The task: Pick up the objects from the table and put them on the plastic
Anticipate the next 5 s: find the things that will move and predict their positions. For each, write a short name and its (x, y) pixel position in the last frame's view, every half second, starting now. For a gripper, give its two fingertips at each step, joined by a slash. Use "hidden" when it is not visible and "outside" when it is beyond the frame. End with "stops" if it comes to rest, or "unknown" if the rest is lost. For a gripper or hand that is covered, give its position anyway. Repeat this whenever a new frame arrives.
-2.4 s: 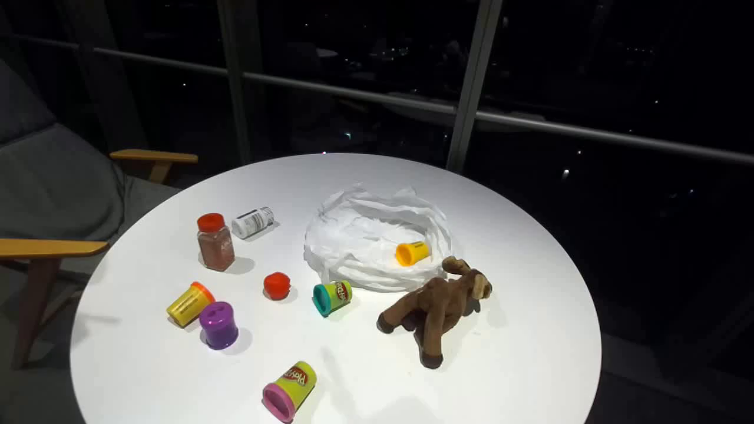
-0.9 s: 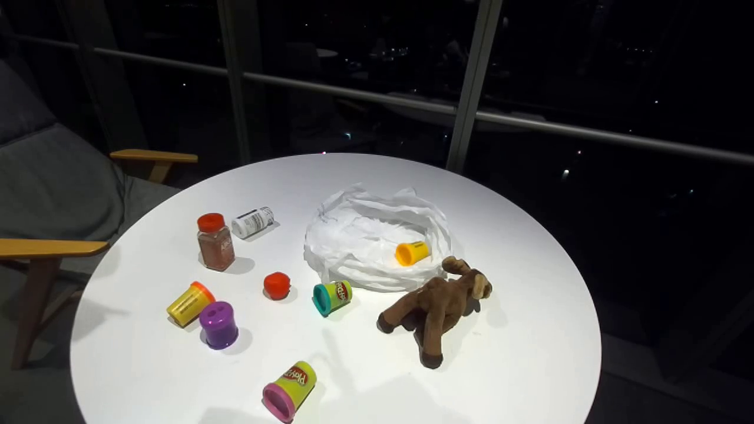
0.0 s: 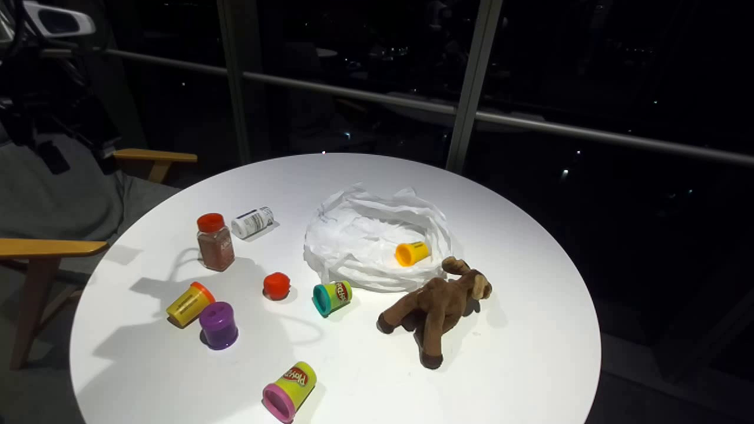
spice jar with red lid: (216, 243) (216, 243) (216, 243) (216, 243) (216, 243) (215, 243) (212, 243) (220, 234) (248, 225) (287, 227) (327, 230)
gripper: (113, 169)/(65, 169) (165, 188)/(125, 185) (205, 203)/(163, 200) (224, 219)/(180, 215) (224, 225)/(181, 218) (225, 230)/(182, 223) (225, 226)/(193, 221) (221, 230)/(200, 227) (268, 189)/(247, 185) (338, 194)/(318, 189) (348, 218)/(332, 211)

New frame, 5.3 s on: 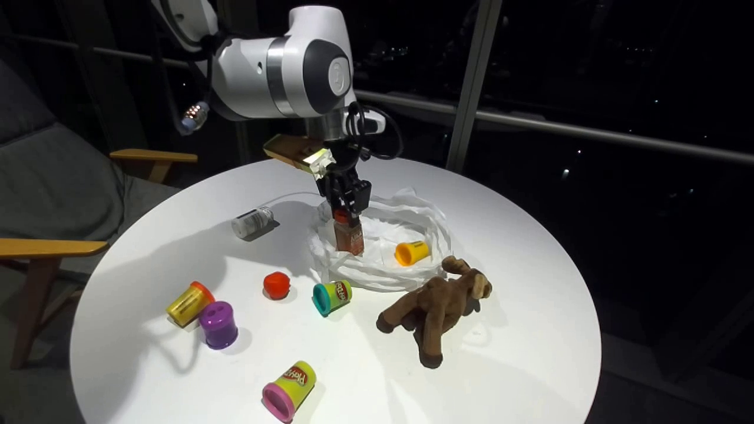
small white bottle: (252, 223) (252, 223) (252, 223) (252, 223) (252, 223) (253, 223) (256, 224) (291, 205) (330, 207) (350, 220) (358, 228)
gripper: (354, 225)/(339, 218) (359, 227)/(334, 214) (305, 164)/(278, 153) (248, 190)/(219, 178) (250, 221)/(221, 209) (262, 226)/(234, 215) (265, 227)/(249, 221) (293, 206)/(279, 200) (346, 209)/(333, 202) (360, 218)/(349, 209) (368, 203)/(351, 188)

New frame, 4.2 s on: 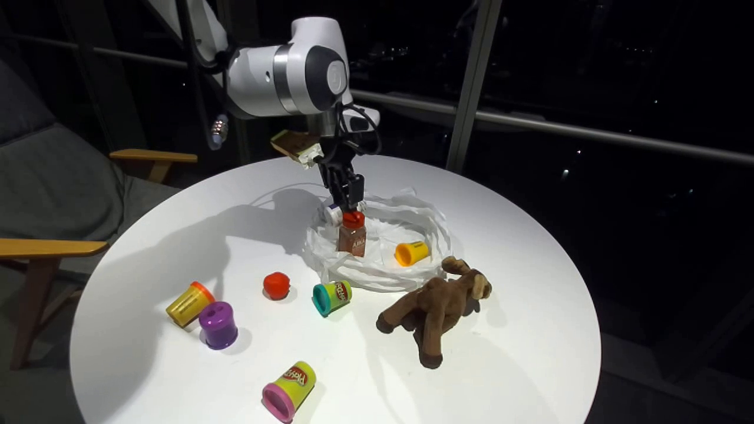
small white bottle: (343, 212) (356, 226) stops
red dough lump: (276, 285) (276, 285) (276, 285) (276, 285) (276, 285) (276, 285) (276, 285) (276, 285) (276, 285) (273, 284) (280, 260)
gripper: (353, 217)/(341, 209) (364, 213)/(351, 202) (364, 194)/(346, 179) (319, 182)/(298, 170) (246, 218)/(223, 200) (215, 278)/(191, 251) (237, 284)/(213, 257) (260, 289)/(235, 263) (276, 299)/(252, 272) (282, 294)/(267, 277) (279, 287)/(267, 272)

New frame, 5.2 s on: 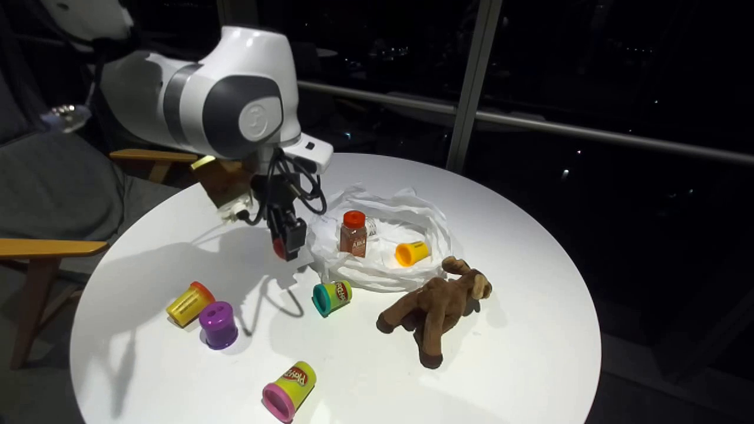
red dough lump: (285, 246) (319, 189) (351, 189) (385, 223) (401, 263) stops
gripper: (291, 258)/(279, 244) (328, 193)/(316, 180) (360, 198)/(348, 187) (388, 197)/(371, 186) (377, 173)/(355, 159) (308, 168)/(281, 153) (213, 220)/(183, 200) (161, 301)/(133, 267) (177, 322)/(150, 287) (203, 337)/(175, 304) (225, 344)/(199, 312)

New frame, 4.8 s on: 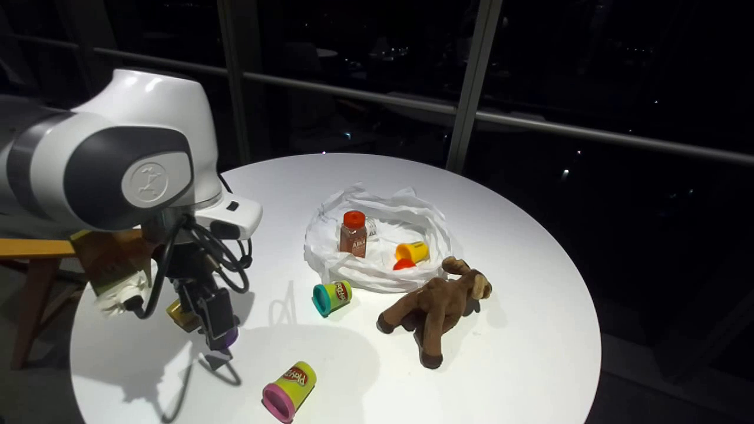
purple plastic tub: (218, 325) (216, 318) (222, 307) (281, 268) (339, 228) (373, 215) (381, 232) (383, 243) (377, 248) stops
gripper: (216, 342)/(190, 310) (226, 343)/(209, 321) (222, 315)/(210, 297) (311, 226)/(294, 213) (364, 203)/(349, 192) (380, 230)/(367, 218) (384, 248)/(376, 233) (384, 252)/(378, 237) (376, 257)/(370, 240) (384, 249)/(374, 222) (378, 202)/(365, 178)

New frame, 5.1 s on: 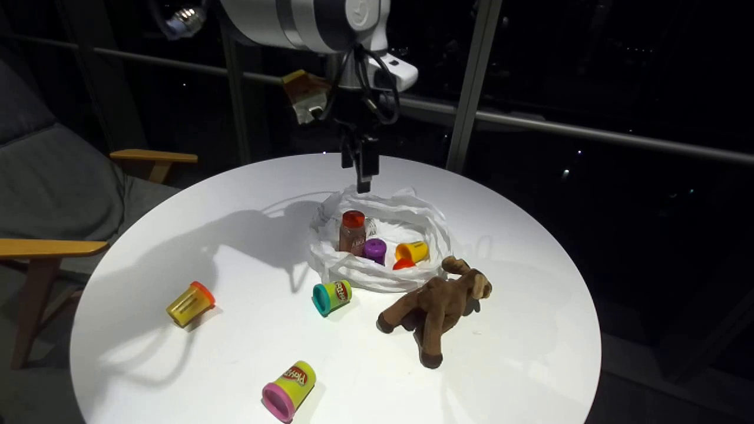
yellow tub with orange lid: (191, 304) (191, 304) (191, 304) (191, 304) (191, 304) (190, 303) (190, 300) (228, 257) (294, 203) (342, 191) (371, 184)
gripper: (362, 191)/(346, 168) (230, 205)/(207, 185) (134, 266)/(94, 255) (188, 285)/(142, 283) (210, 308)/(164, 302) (216, 309)/(171, 300) (207, 308)/(182, 303) (241, 271)/(218, 267) (323, 195)/(304, 189) (364, 192)/(351, 184) (388, 191)/(378, 184)

